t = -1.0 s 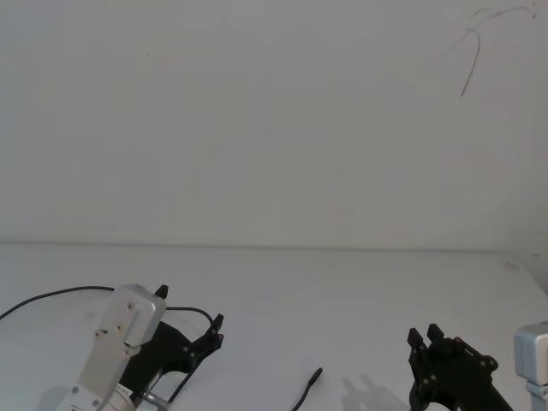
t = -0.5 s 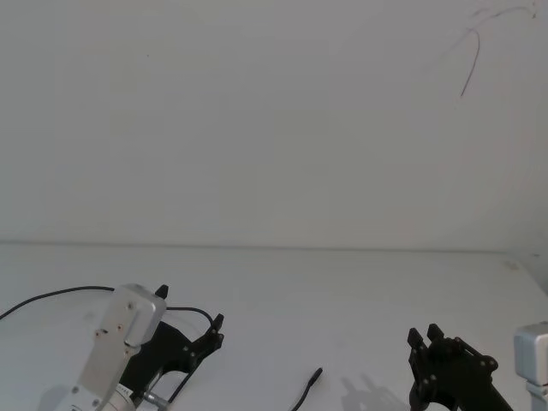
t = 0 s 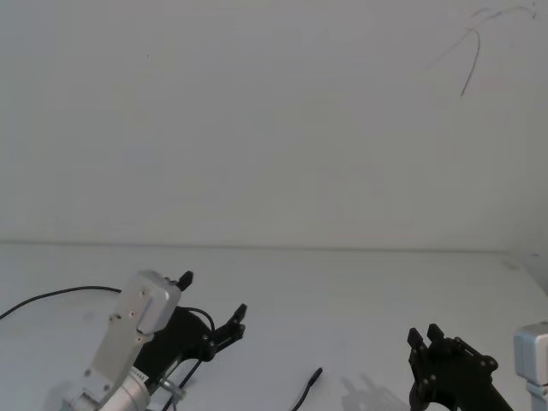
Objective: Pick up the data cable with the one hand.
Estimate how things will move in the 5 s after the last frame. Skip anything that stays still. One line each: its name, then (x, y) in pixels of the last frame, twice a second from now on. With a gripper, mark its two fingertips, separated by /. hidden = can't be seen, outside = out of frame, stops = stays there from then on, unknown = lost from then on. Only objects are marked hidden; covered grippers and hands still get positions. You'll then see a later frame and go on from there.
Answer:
left gripper: (190, 273)/(244, 306) (225, 270)/(274, 311) (248, 289)/(285, 341) (258, 325)/(280, 381) (239, 382)/(242, 409) (228, 399)/(227, 409) (238, 408)/(235, 409) (247, 409)/(243, 409) (253, 409)/(249, 409) (257, 409)/(255, 409) (260, 409)/(259, 409)

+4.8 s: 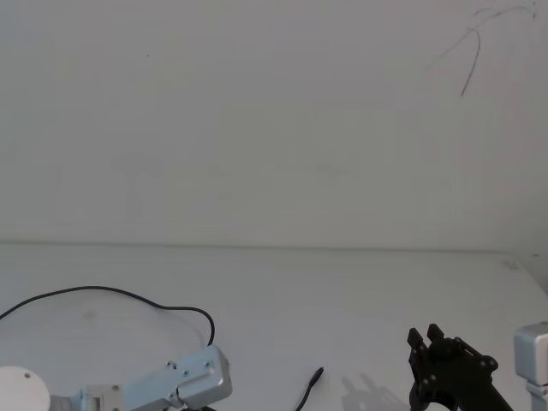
black data cable: (176, 331) (187, 337) (200, 344) (204, 351) (198, 352) (194, 352) stops
black electrical test pen: (429, 379) (429, 379) (430, 377) (438, 364) (456, 339) (454, 317) (439, 305) (422, 295) (417, 294) (419, 299) (420, 292)
left gripper: (259, 409)/(258, 409) (263, 409)/(262, 409) (253, 409)/(252, 409) (226, 409)/(225, 409) (200, 409)/(199, 409) (190, 409)/(189, 409) stops
right gripper: (413, 330)/(432, 325) (413, 330)/(432, 325) (414, 328)/(434, 324) (423, 316)/(444, 312) (443, 290)/(464, 287) (449, 265)/(470, 263) (435, 252)/(455, 249) (416, 241)/(435, 238) (410, 239)/(429, 236) (413, 244)/(431, 241) (416, 235)/(434, 233)

